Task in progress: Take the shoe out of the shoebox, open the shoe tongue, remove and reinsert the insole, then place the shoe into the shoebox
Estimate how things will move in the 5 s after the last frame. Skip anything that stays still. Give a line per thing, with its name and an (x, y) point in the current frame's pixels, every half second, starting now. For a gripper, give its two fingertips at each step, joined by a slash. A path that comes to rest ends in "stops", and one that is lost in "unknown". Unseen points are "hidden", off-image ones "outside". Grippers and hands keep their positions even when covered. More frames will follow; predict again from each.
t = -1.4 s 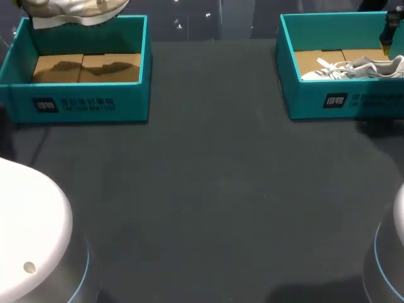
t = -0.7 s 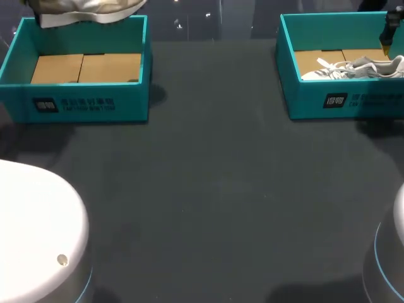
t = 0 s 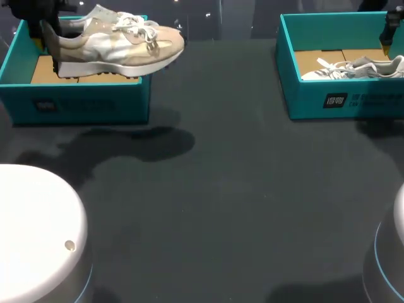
beige and white sneaker: (112, 45) (135, 82) (157, 119) (180, 156) (205, 169) (215, 177) (226, 186) (229, 191) stops
robot's left gripper: (52, 50)/(45, 49) (71, 88)/(63, 87) (92, 120)/(84, 119) (112, 145)/(105, 143) (139, 159)/(132, 158) (159, 182)/(152, 182) (170, 184)/(164, 184) (170, 188)/(164, 187) (182, 189)/(154, 187) (176, 166)/(139, 171) (162, 155)/(124, 163)

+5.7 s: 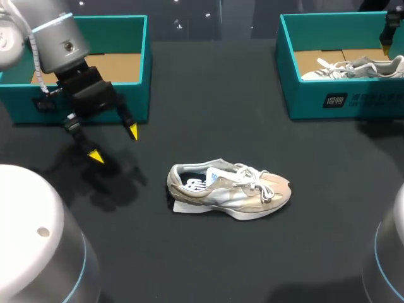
robot's left gripper: (132, 141)/(103, 162) (126, 140)/(108, 165) (124, 148)/(117, 170) (125, 156)/(122, 182) (128, 162)/(125, 188) (135, 166)/(130, 193) (137, 167)/(132, 194) (151, 172)/(147, 200) (163, 173)/(161, 200) (170, 176)/(169, 203) (176, 177)/(175, 204)

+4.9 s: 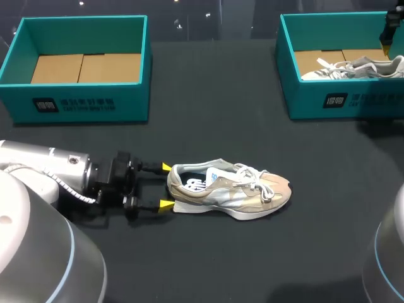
robot's left gripper: (174, 176)/(174, 204) (180, 177)/(180, 205) (186, 178)/(185, 206) (191, 179)/(190, 207) (196, 179)/(195, 207) stops
robot's right gripper: (385, 54)/outside (385, 54)/outside (385, 54)/outside (385, 54)/outside (385, 54)/outside (385, 54)/outside (385, 54)/outside (385, 54)/outside (373, 56)/outside (324, 70)/(362, 68) (275, 92)/(315, 89)

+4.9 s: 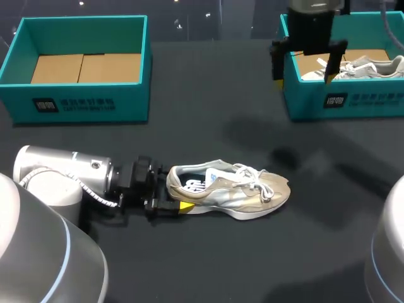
robot's right gripper: (283, 87)/(322, 84) (262, 103)/(302, 97) (263, 103)/(304, 97) (243, 121)/(283, 117) (215, 137)/(254, 135) (205, 156)/(243, 152) (198, 169)/(235, 163) (199, 176)/(233, 167) (202, 181)/(234, 170) (208, 185)/(238, 173) (216, 186)/(237, 177)

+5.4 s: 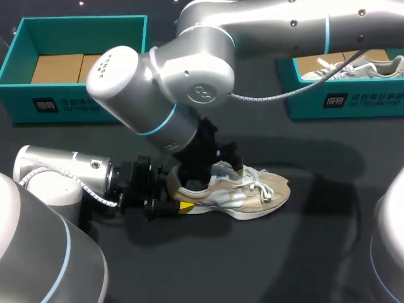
robot's right gripper: (219, 184)/(240, 175) (219, 182)/(233, 177) (228, 176)/(231, 176) (247, 172)/(248, 172) (261, 173)/(263, 173) (273, 178)/(274, 178) (277, 176)/(287, 177) (281, 164)/(298, 165) (268, 141)/(282, 139) (241, 133)/(241, 133) (225, 140)/(225, 140)

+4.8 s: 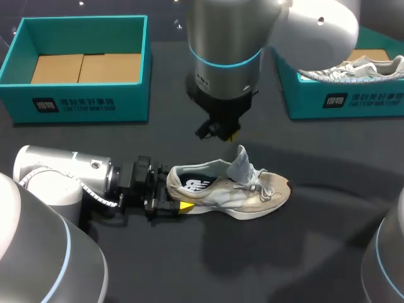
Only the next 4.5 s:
robot's right gripper: (227, 141)/(227, 141) (208, 150)/(208, 150) (197, 161)/(197, 161) (193, 168)/(193, 168) (195, 177)/(195, 177) (196, 180)/(196, 180) (202, 183)/(202, 183) (217, 182)/(217, 182) (217, 184)/(220, 176) (218, 189)/(221, 177)

